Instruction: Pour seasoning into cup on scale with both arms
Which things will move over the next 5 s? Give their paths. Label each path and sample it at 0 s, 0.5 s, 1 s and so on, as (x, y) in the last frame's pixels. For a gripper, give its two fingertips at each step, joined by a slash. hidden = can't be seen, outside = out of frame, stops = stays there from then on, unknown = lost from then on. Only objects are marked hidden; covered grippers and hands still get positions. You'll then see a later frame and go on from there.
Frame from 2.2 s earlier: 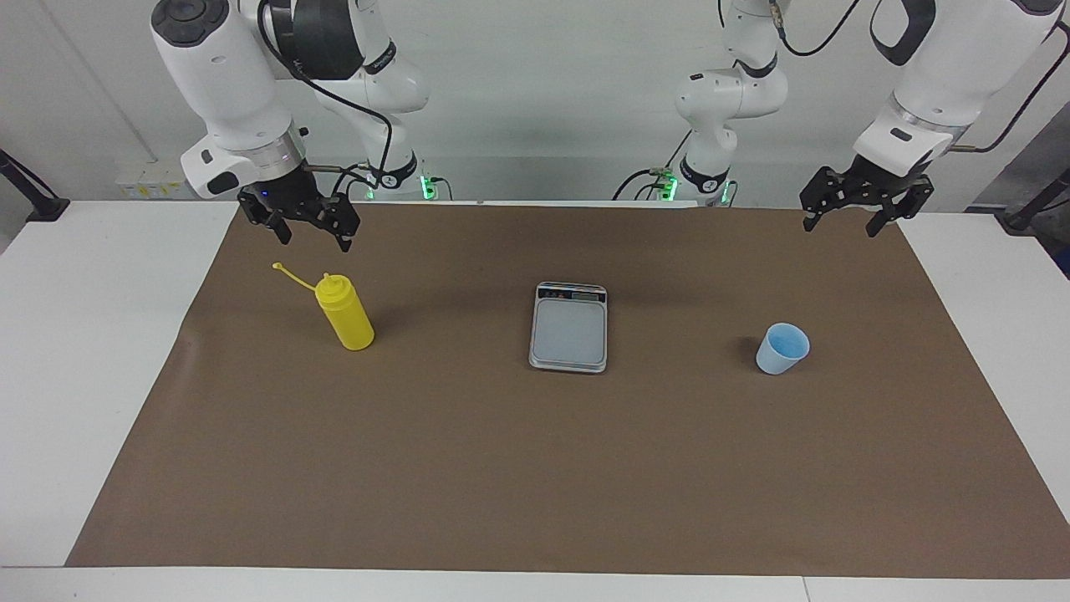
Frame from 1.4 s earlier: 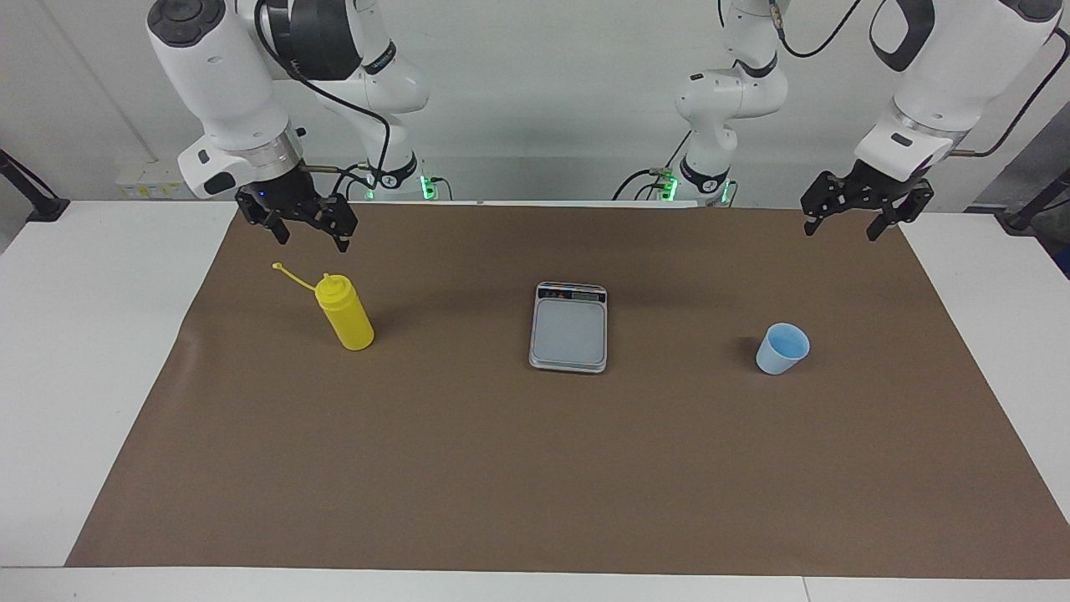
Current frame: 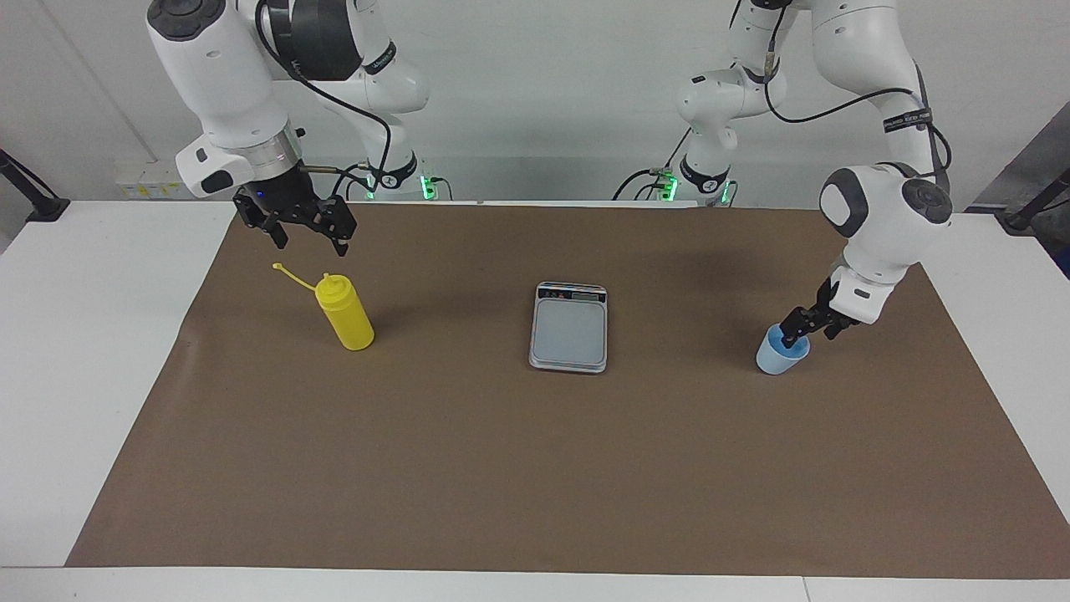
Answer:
light blue cup: (781, 350) (781, 350) (783, 348) (761, 331) (666, 307) (592, 308) (576, 318) (576, 325) stops
robot's left gripper: (790, 345)/(829, 336) (785, 351)/(817, 344) (797, 350)/(799, 350) (796, 331)/(798, 331) (673, 309)/(674, 308) (608, 310)/(609, 310) (592, 321)/(593, 321) (593, 330)/(594, 330) (588, 331)/(611, 330) (661, 321)/(711, 315) (746, 291)/(800, 290)
robot's right gripper: (285, 244)/(341, 251) (287, 245)/(343, 252) (287, 244)/(343, 251) (288, 244)/(343, 251) (288, 244)/(343, 251) (284, 246)/(342, 249) (268, 250)/(328, 247) (269, 248)/(328, 245) (269, 248)/(328, 245) (254, 251)/(314, 244) (218, 269)/(274, 247)

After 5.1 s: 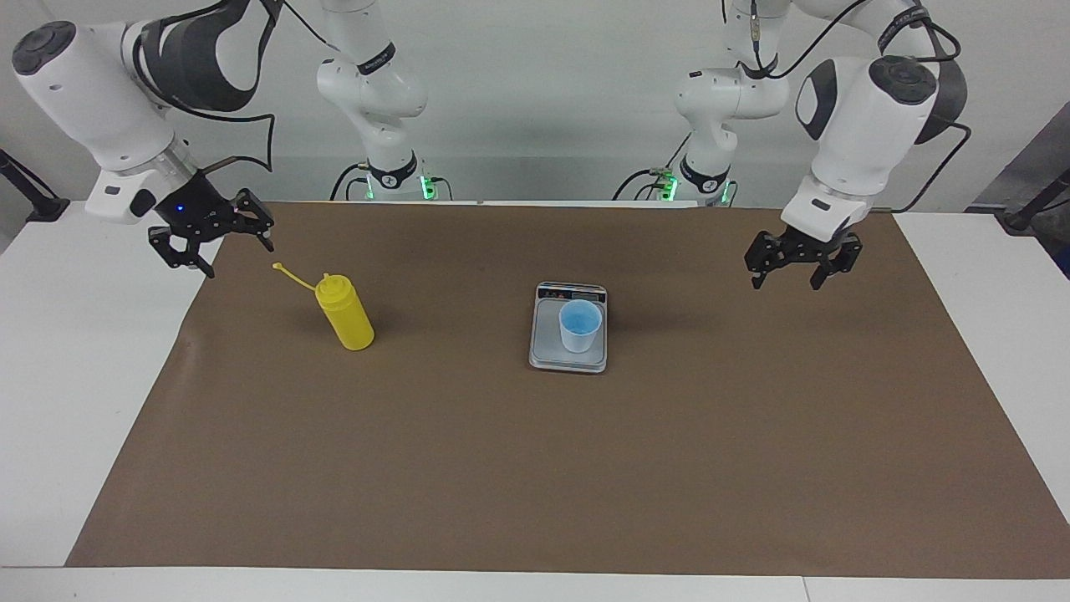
yellow squeeze bottle: (344, 313) (344, 313) (344, 313) (344, 313) (352, 314) (368, 317) (420, 326) (468, 321) (480, 315) (475, 316) (483, 321)
robot's left gripper: (763, 284)/(817, 284) (811, 248)/(867, 247) (822, 237)/(880, 237) (815, 236)/(873, 237) stops
robot's right gripper: (213, 274)/(267, 250) (229, 297)/(269, 264) (283, 314)/(312, 277) (319, 331)/(347, 294) (338, 338)/(366, 301) (365, 339)/(386, 312) (423, 346)/(437, 327) (483, 339)/(495, 321) (482, 334)/(490, 314) (470, 336)/(476, 317) (477, 341)/(477, 323)

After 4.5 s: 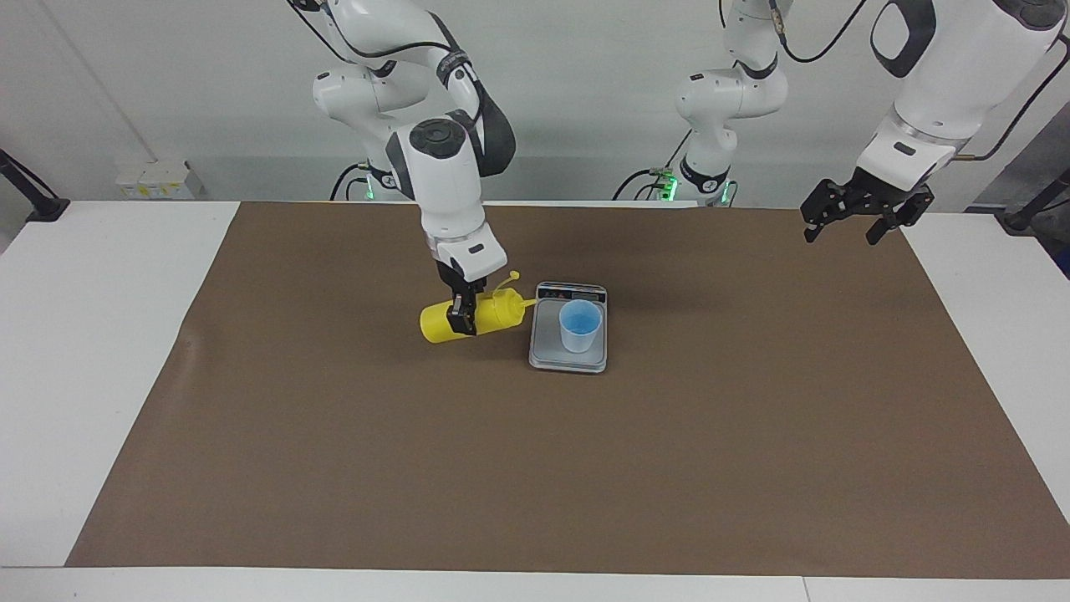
yellow squeeze bottle: (475, 316) (483, 321) (490, 325) (501, 329) (510, 333) (514, 334) (516, 333) (515, 329) (498, 322) (466, 317) (439, 321)
robot's right gripper: (470, 335)/(476, 317) (476, 341)/(477, 323) (488, 344)/(484, 327) (501, 350)/(493, 334) (508, 352)/(498, 338) (512, 354)/(501, 340) (514, 353)/(503, 340) (518, 350)/(506, 336) (495, 341)/(490, 326) (458, 336)/(464, 318) (437, 340)/(448, 320)

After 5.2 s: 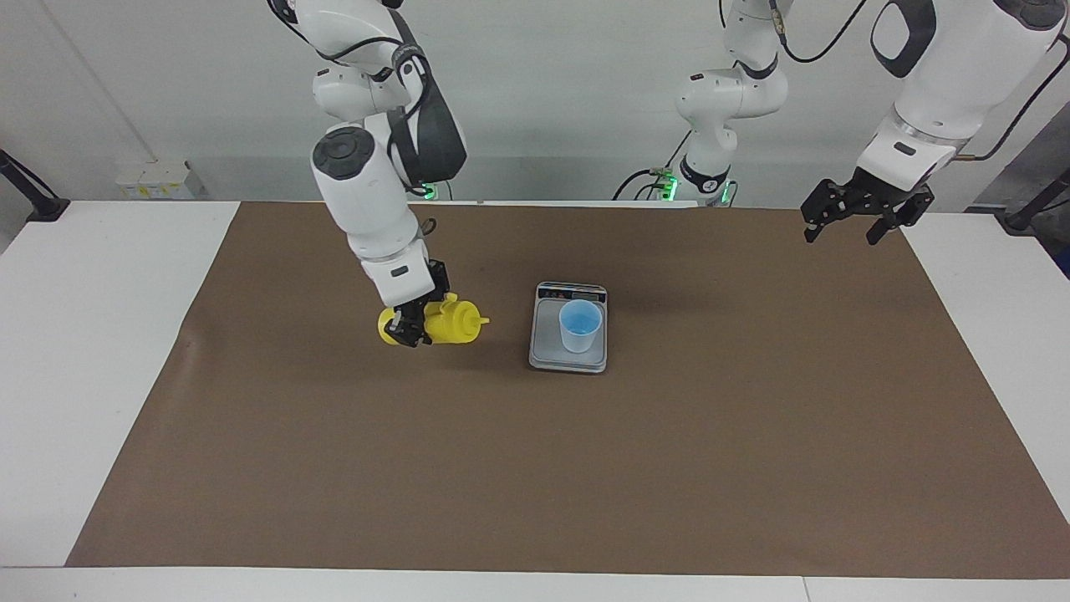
yellow squeeze bottle: (431, 323) (411, 332) (390, 341) (381, 350) (377, 358) (369, 363) stops
robot's right gripper: (427, 343)/(439, 322) (404, 361)/(417, 339) (385, 361)/(399, 340) (389, 369)/(403, 348) (383, 379)/(397, 359) (364, 386)/(394, 346) (345, 382)/(376, 343) (319, 368)/(346, 330) (272, 347)/(302, 310) (260, 322)/(298, 284) (279, 293)/(329, 262)

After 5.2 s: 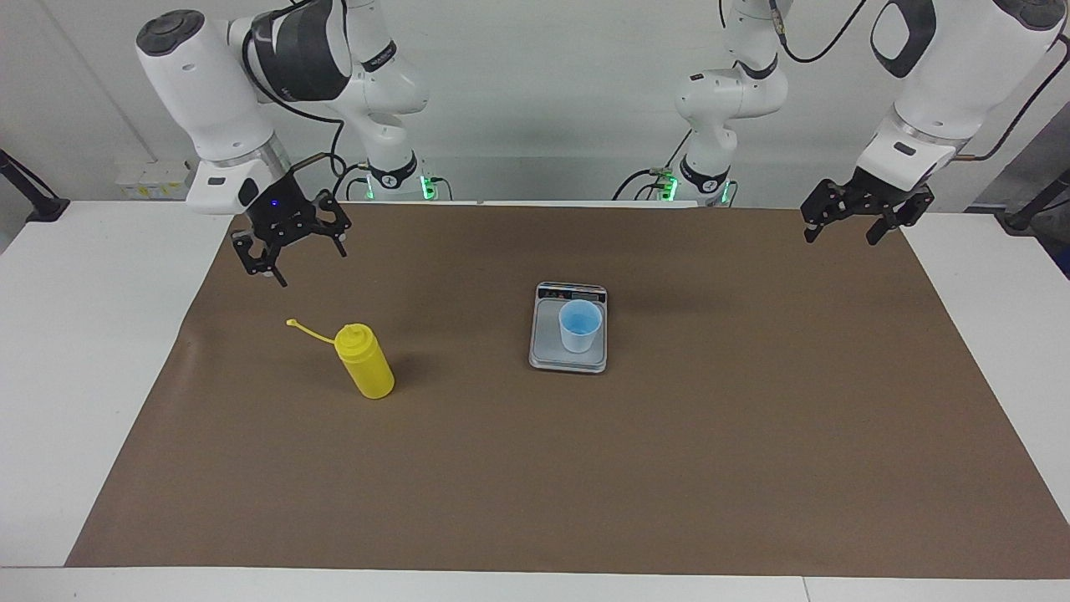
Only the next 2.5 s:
robot's right gripper: (286, 281)/(341, 255) (310, 249)/(370, 237) (304, 239)/(362, 237) (301, 234)/(358, 235) (297, 238)/(354, 239) (289, 239)/(347, 242)

